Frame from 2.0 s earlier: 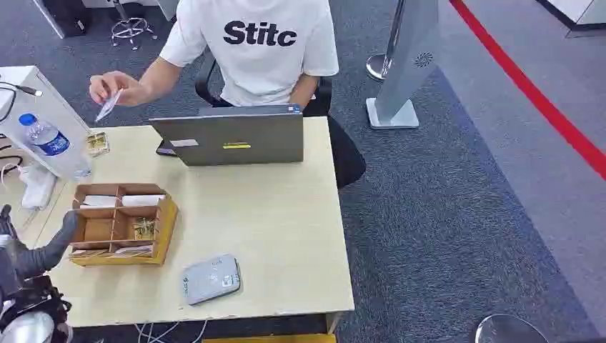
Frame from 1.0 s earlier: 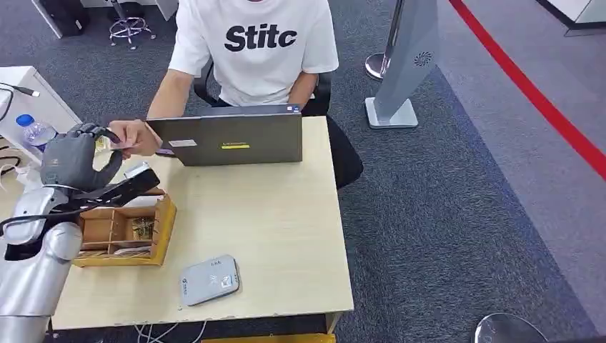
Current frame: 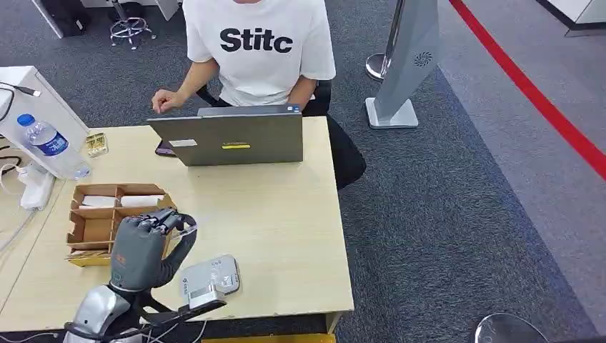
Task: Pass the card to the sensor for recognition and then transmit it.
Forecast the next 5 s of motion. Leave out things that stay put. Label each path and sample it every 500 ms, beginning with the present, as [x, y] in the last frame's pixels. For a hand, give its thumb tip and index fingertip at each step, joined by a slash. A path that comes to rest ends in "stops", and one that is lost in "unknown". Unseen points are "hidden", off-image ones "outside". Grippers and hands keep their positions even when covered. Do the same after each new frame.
white ID card: [184, 233] [196, 257] [196, 278] [178, 279] [181, 285] [181, 285] [182, 285] [111, 216] [66, 154] [82, 136] [90, 139]
left robot hand: [191, 233]/[191, 222] [206, 255]/[204, 244] [200, 279]/[197, 270] [181, 282]/[175, 272] [184, 289]/[176, 277] [184, 288]/[176, 277] [186, 288]/[177, 277] [116, 220]/[101, 208] [72, 163]/[54, 147] [75, 171]/[60, 134] [87, 188]/[65, 126]
human hand: [162, 110]/[156, 110] [157, 114]/[151, 115] [157, 114]/[151, 115] [157, 114]/[151, 115] [158, 115]/[152, 116] [159, 115]/[153, 116] [131, 112]/[117, 123] [126, 129]/[103, 137] [82, 151]/[67, 149] [92, 135]/[79, 146] [96, 132]/[86, 143]

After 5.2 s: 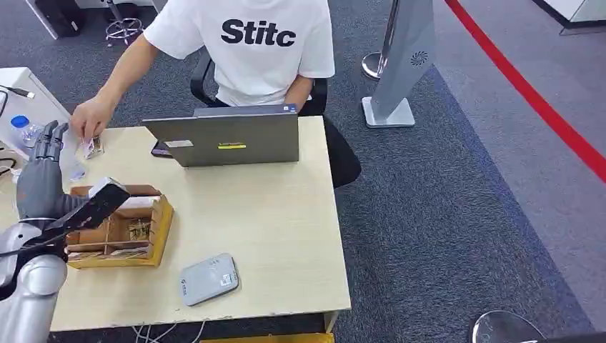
white ID card: [91, 146] [98, 145] [96, 143] [100, 143] [115, 145] [130, 148] stops
yellow patterned card: [129, 252] [130, 251] [131, 251] [131, 251] [131, 251] [131, 251] [131, 251] [131, 250] [131, 247] [120, 231] [94, 191]
left robot hand: [95, 198]/[66, 124] [85, 294]/[99, 220] [61, 295]/[81, 225] [58, 279]/[72, 216] [93, 277]/[97, 217] [128, 274]/[122, 218] [135, 266]/[128, 211] [136, 261]/[131, 219] [133, 252]/[133, 236] [122, 235]/[122, 225] [98, 196]/[97, 185]
human hand: [97, 135]/[87, 141] [108, 139]/[97, 142] [106, 135]/[96, 138] [101, 134]/[91, 137] [98, 141]/[87, 143] [95, 148]/[82, 149] [95, 148]/[81, 150] [95, 148]/[81, 150] [95, 148]/[81, 150] [88, 148]/[79, 156] [71, 148]/[72, 173]

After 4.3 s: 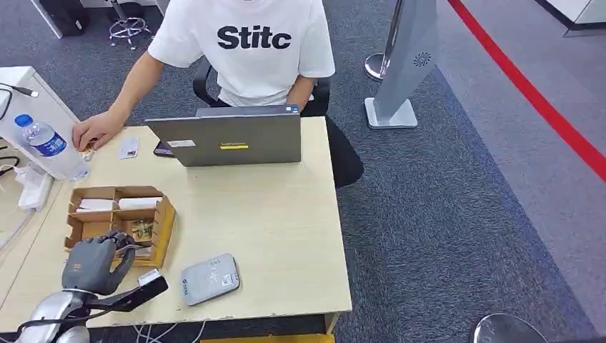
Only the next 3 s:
yellow patterned card: [131, 246] [104, 207] [78, 168] [79, 160] hidden [116, 163] [90, 134]
left robot hand: [132, 250]/[132, 241] [107, 211]/[107, 201] [83, 172]/[82, 161] [85, 173]/[82, 154] [135, 218]/[100, 168] [157, 297]/[94, 258] [154, 304]/[90, 275]
human hand: [95, 148]/[81, 150] [78, 148]/[75, 166] [62, 149]/[68, 183] [64, 147]/[69, 172] [90, 162]/[76, 172] [111, 174]/[92, 181] [82, 125]/[78, 133]

